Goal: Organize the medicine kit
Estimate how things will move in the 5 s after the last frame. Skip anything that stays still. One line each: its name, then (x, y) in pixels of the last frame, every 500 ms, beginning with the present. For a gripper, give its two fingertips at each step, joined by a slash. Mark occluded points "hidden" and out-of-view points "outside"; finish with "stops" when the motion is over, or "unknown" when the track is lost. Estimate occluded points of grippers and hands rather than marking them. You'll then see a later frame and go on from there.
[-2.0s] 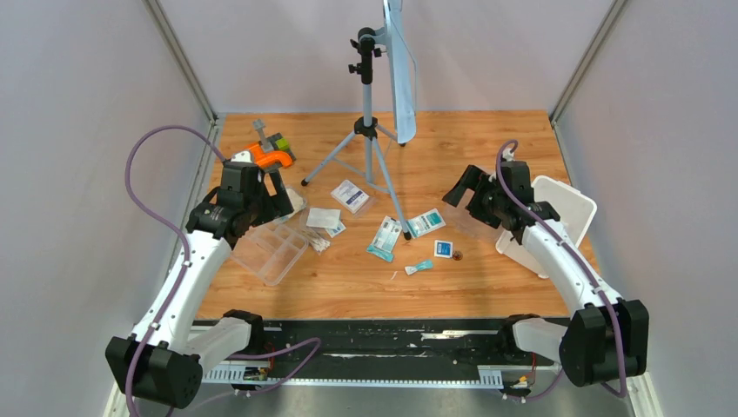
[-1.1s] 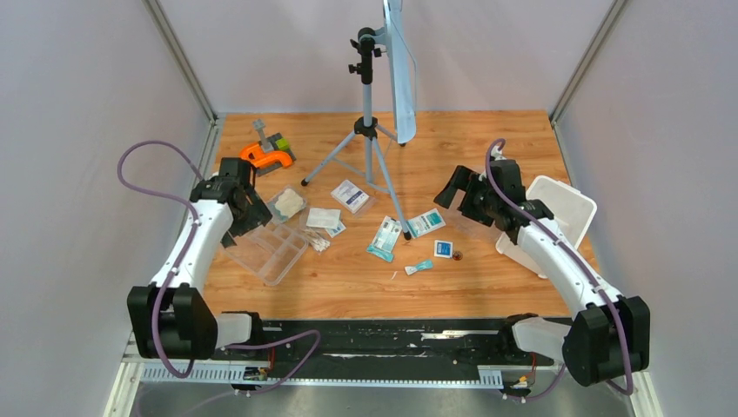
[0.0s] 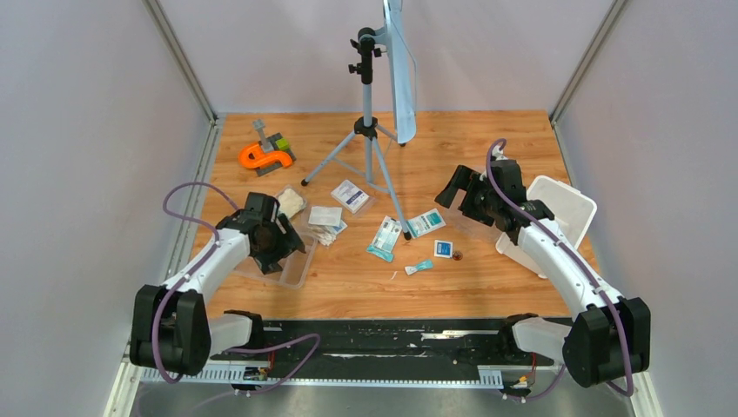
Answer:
white gauze packet: (325, 215) (325, 215) (325, 215) (325, 215) (325, 216) (321, 216) (312, 212) (303, 207) (296, 206) (287, 215) (279, 223)
robot's left gripper: (282, 268)/(303, 251) (291, 237)/(317, 225) (321, 228)/(341, 223) (300, 214)/(314, 207) (300, 219)/(311, 214) (303, 222)/(305, 222) (300, 210)/(300, 210) (297, 198)/(297, 198) (296, 193)/(296, 193) (295, 202)/(295, 202) (275, 222)/(275, 222)

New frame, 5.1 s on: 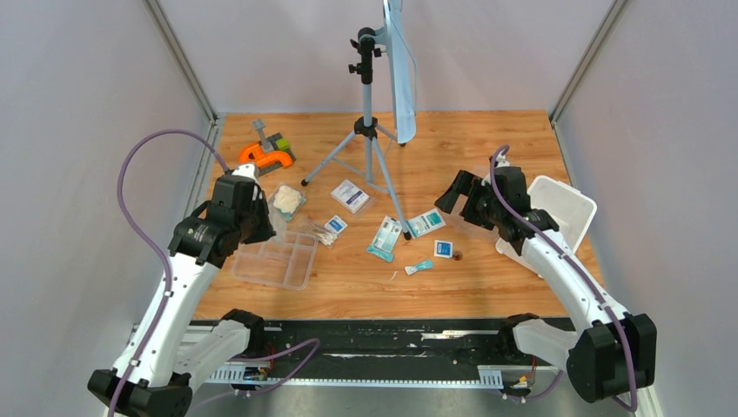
white gauze packet: (277, 226) (272, 255) (274, 267) (282, 262) (290, 255) (289, 257) (279, 259) (270, 258) stops
robot's left gripper: (271, 227)/(271, 227) (270, 250)/(270, 250) (261, 260)/(261, 260) (271, 253)/(271, 253) (278, 248)/(278, 248) (283, 247)/(283, 247) (260, 258)/(260, 258) (244, 265)/(244, 265) (232, 263)/(261, 252) (267, 251)/(286, 244) (282, 256)/(287, 254)

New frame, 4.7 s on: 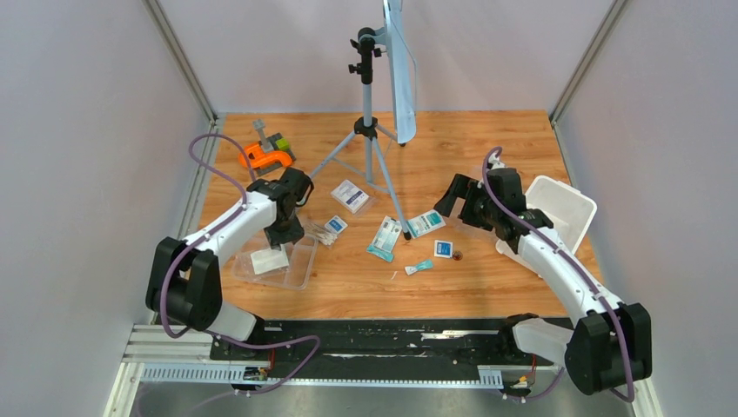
clear divided tray: (274, 258) (274, 258) (274, 258) (276, 258) (276, 258) (274, 262) (273, 266) (277, 267) (291, 263) (319, 253) (319, 253)
white gauze packet: (270, 259) (270, 259) (270, 259) (270, 259) (270, 259) (267, 263) (264, 266) (267, 267) (282, 265) (314, 260) (314, 262)
bag of cotton swabs: (322, 234) (322, 234) (322, 234) (322, 234) (322, 234) (322, 234) (322, 234) hidden hidden (327, 217) (329, 217)
small blue wipe sachet: (336, 226) (336, 226) (336, 226) (336, 226) (336, 226) (336, 226) (336, 226) (336, 226) (336, 226) hidden (339, 210)
robot's left gripper: (279, 247)/(292, 242) (279, 262)/(283, 261) (267, 273)/(270, 271) (271, 245)/(288, 234) (278, 228)/(291, 221) (274, 249)/(285, 244) (276, 256)/(281, 254) (299, 264)/(315, 262) (329, 259)/(342, 257) (340, 234)/(355, 232) (315, 260)/(315, 260)
robot's right gripper: (436, 206)/(465, 216) (437, 205)/(466, 215) (437, 204)/(466, 214) (437, 204)/(466, 213) (439, 203)/(468, 212) (423, 210)/(451, 219) (379, 237)/(408, 240) (381, 231)/(411, 234) stops

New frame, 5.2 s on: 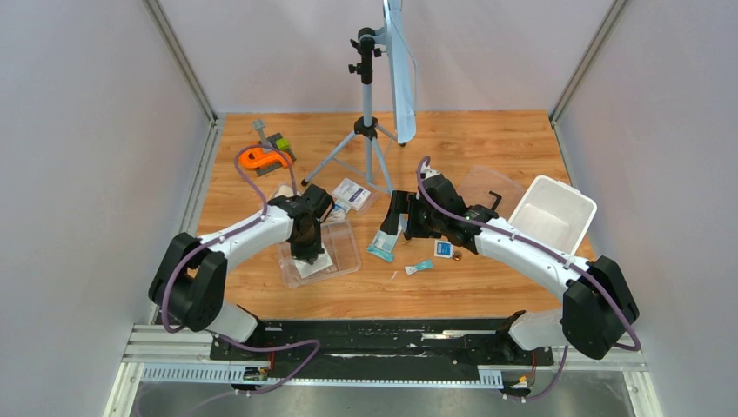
robot's left gripper: (312, 261)/(312, 261) (312, 267)/(312, 267) (312, 254)/(312, 254) (299, 269)/(299, 269) (304, 263)/(304, 263) (308, 252)/(308, 252) (313, 250)/(313, 250) (305, 247)/(305, 247) (300, 267)/(300, 267) (300, 258)/(300, 258) (303, 250)/(303, 250)

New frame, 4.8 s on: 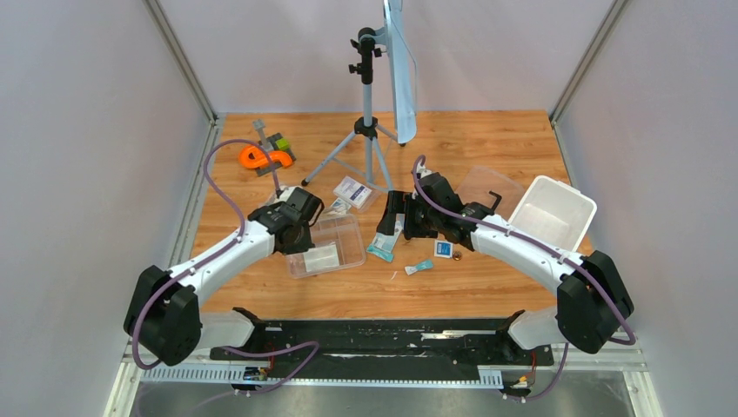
robot's left gripper: (301, 248)/(301, 248) (311, 261)/(311, 261) (313, 265)/(313, 265) (314, 267)/(314, 267) (311, 255)/(311, 255) (301, 219)/(301, 219) (275, 239)/(291, 232) (277, 258)/(290, 252) (283, 256)/(288, 253) (286, 256)/(287, 256) (288, 264)/(289, 263)
robot's right gripper: (378, 229)/(409, 231) (378, 228)/(408, 231) (378, 228)/(408, 230) (378, 228)/(408, 230) (378, 228)/(408, 231) (379, 225)/(410, 227) (382, 222)/(412, 225) (382, 225)/(413, 227) (386, 226)/(418, 228) (445, 239)/(470, 246) (453, 245)/(472, 251)

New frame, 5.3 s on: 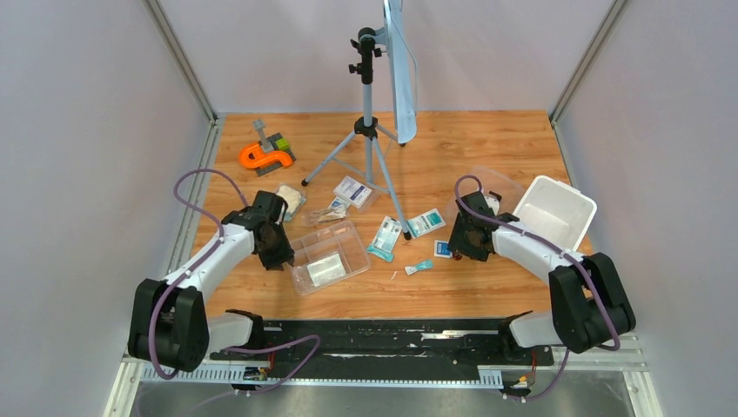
clear divided tray: (326, 257) (326, 257) (327, 258) (328, 262) (330, 270) stops
white gauze packet: (326, 270) (326, 270) (326, 271) (325, 275) (324, 282) stops
robot's left gripper: (283, 267)/(292, 263) (284, 235)/(304, 229) (306, 223)/(318, 219) (322, 232)/(331, 229) (327, 239)/(336, 238) (323, 233)/(334, 232) (304, 223)/(317, 221) (297, 224)/(311, 221) stops

